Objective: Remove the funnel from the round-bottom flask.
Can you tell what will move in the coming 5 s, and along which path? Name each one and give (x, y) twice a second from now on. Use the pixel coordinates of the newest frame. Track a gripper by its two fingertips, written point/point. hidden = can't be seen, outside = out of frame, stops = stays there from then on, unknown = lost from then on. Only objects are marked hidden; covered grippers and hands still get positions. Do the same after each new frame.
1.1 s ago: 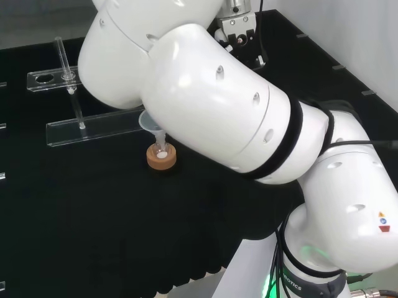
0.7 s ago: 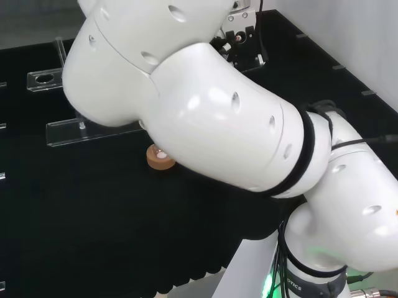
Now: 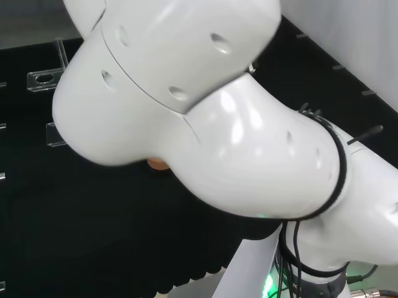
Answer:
black two-finger gripper: (215, 86)/(246, 78) (201, 88)/(232, 81) (187, 91)/(218, 84) (175, 95)/(206, 87) (166, 100)/(196, 91) (158, 105)/(188, 95) (152, 110)/(182, 100) (148, 114)/(178, 104) (144, 116)/(174, 107) (141, 119)/(170, 109) (139, 121)/(169, 112)

